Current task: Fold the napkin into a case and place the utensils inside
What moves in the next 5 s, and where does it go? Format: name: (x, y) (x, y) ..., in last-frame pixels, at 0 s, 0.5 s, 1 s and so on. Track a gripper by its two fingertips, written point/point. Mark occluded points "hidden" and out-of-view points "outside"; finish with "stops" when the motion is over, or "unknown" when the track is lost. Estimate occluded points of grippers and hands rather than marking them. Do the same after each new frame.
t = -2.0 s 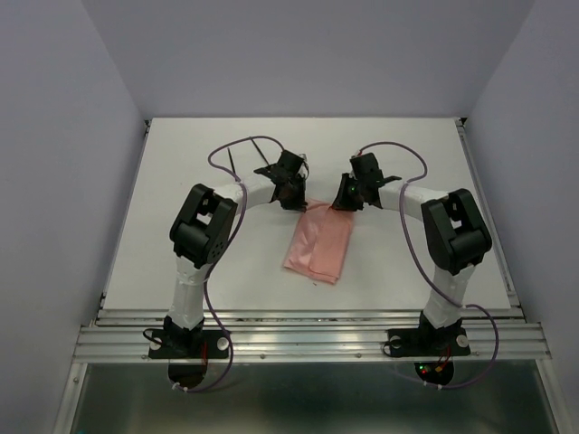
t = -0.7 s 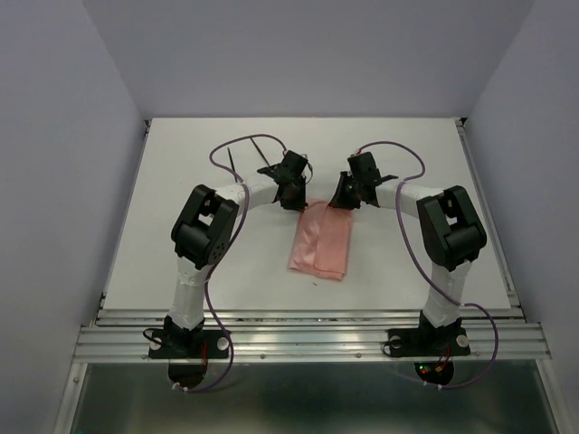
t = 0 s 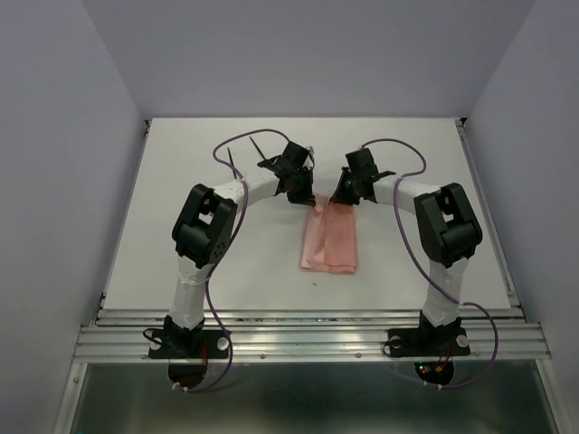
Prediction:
robot's left gripper: (314, 204)/(314, 204) (327, 198)/(327, 198) (332, 203)/(332, 203) (331, 207)/(331, 207) (330, 207)/(330, 207) stops
robot's right gripper: (333, 199)/(335, 200) (331, 196)/(333, 197) (331, 196)/(333, 197) (331, 196)/(333, 197) (346, 188)/(350, 190) (351, 237)/(358, 239) (347, 235)/(353, 237) (343, 239)/(344, 239) (343, 239)/(344, 239) (338, 260)/(338, 260) (343, 243)/(348, 245)

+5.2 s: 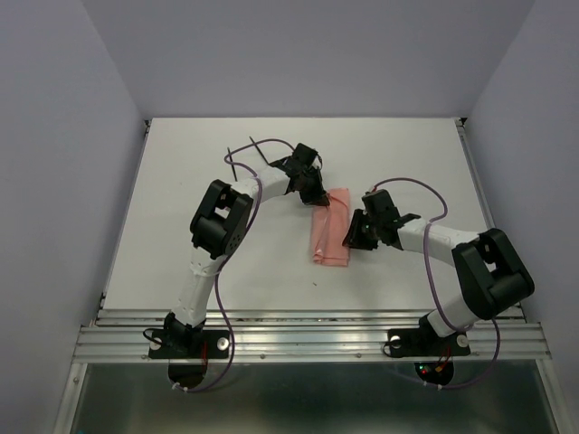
robot's left gripper: (327, 204)/(327, 204) (327, 204)/(327, 204) (328, 203)/(328, 203) (331, 198)/(331, 198) (335, 191)/(335, 191) (339, 189)/(339, 189) (345, 196)/(345, 196) (346, 196)/(346, 196) (346, 196)/(346, 196) (346, 196)/(346, 196) (342, 200)/(342, 200)
robot's right gripper: (344, 242)/(350, 244) (345, 242)/(345, 242) (345, 241)/(345, 241) (342, 240)/(342, 240) (340, 240)/(340, 240) (337, 240)/(337, 240) (334, 239)/(334, 239) (332, 236)/(340, 238) (331, 221)/(353, 229) (325, 219)/(346, 231) (324, 213)/(342, 224)

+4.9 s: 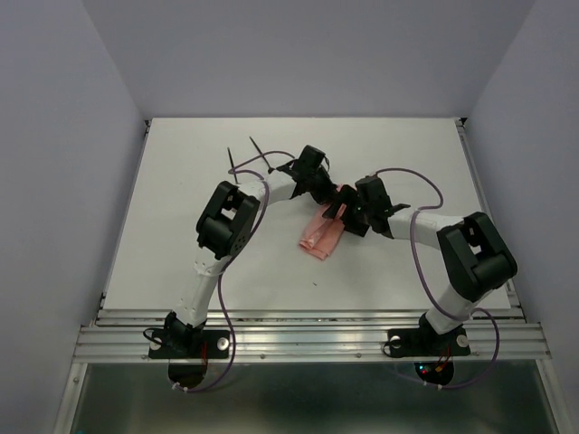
pink napkin: (327, 222) (326, 220) (327, 220) (328, 222) (328, 224) (327, 225) (331, 226) (335, 227) stops
robot's left gripper: (343, 199)/(343, 199) (342, 199)/(342, 199) (335, 201)/(347, 192) (322, 196)/(338, 190) (306, 216)/(306, 216) (309, 227)/(309, 227) (314, 231)/(314, 231) (318, 233)/(318, 233) (322, 235)/(322, 235) stops
robot's right gripper: (325, 214)/(343, 226) (330, 219)/(337, 223) (335, 223)/(335, 223) (335, 224)/(335, 224) (336, 226)/(336, 226) (328, 222)/(343, 230) (327, 229)/(340, 237) (328, 231)/(340, 238) (331, 237)/(341, 243) (333, 239)/(340, 243) (337, 241)/(337, 241)

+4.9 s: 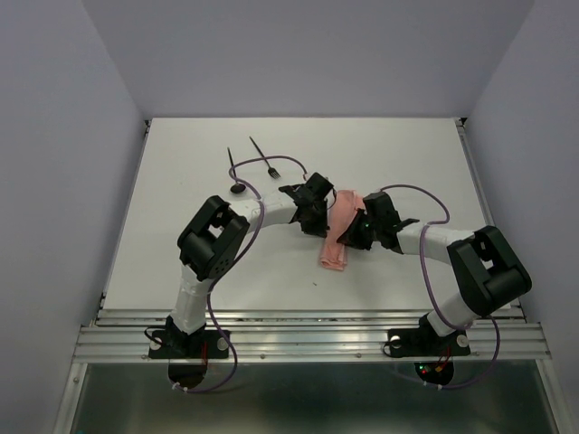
pink napkin: (339, 229) (339, 229) (340, 231) (340, 232) (339, 233) (325, 255) (327, 251) stops
robot's left gripper: (324, 235)/(325, 235) (334, 216)/(334, 216) (339, 222)/(339, 222) (339, 223)/(339, 223) (339, 223)/(339, 223) (330, 216)/(336, 218) (322, 212)/(336, 216) (338, 220)/(348, 223) (343, 216)/(351, 218) stops
robot's right gripper: (337, 241)/(337, 241) (338, 241)/(338, 241) (348, 233)/(360, 238) (352, 200)/(369, 207) (353, 204)/(356, 205) (347, 225)/(348, 226) (349, 211)/(361, 219) (377, 204)/(389, 213) (380, 209)/(392, 219) stops

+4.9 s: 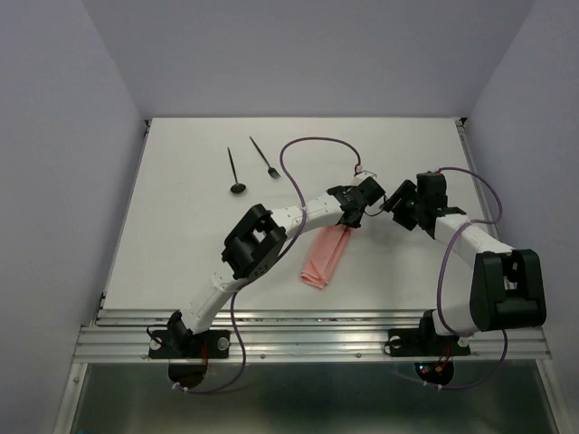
robot's left gripper: (343, 219)/(349, 221) (346, 219)/(346, 219) (340, 213)/(340, 213) (338, 213)/(338, 213) (340, 214)/(340, 214) (341, 214)/(341, 214) (342, 219)/(342, 219) (341, 226)/(341, 226) (342, 228)/(342, 228) stops
robot's right gripper: (382, 206)/(394, 216) (378, 210)/(391, 218) (359, 215)/(374, 219) (342, 224)/(351, 223) (343, 229)/(349, 227) (349, 224)/(349, 224) stops

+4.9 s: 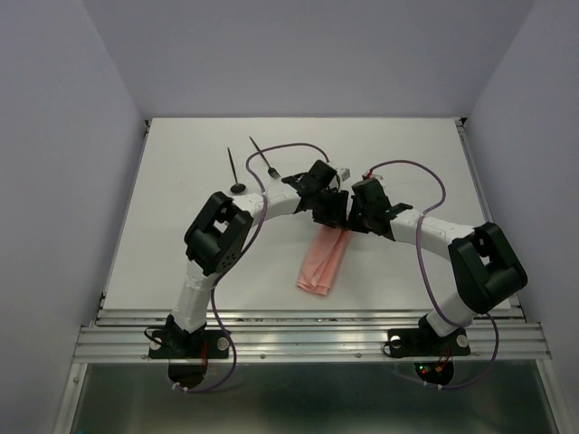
robot's left gripper: (336, 226)/(347, 228) (337, 226)/(337, 226) (341, 229)/(341, 229) (346, 228)/(346, 228) (347, 228)/(347, 228) (347, 230)/(347, 230) (345, 231)/(345, 231) (346, 227)/(346, 227) stops

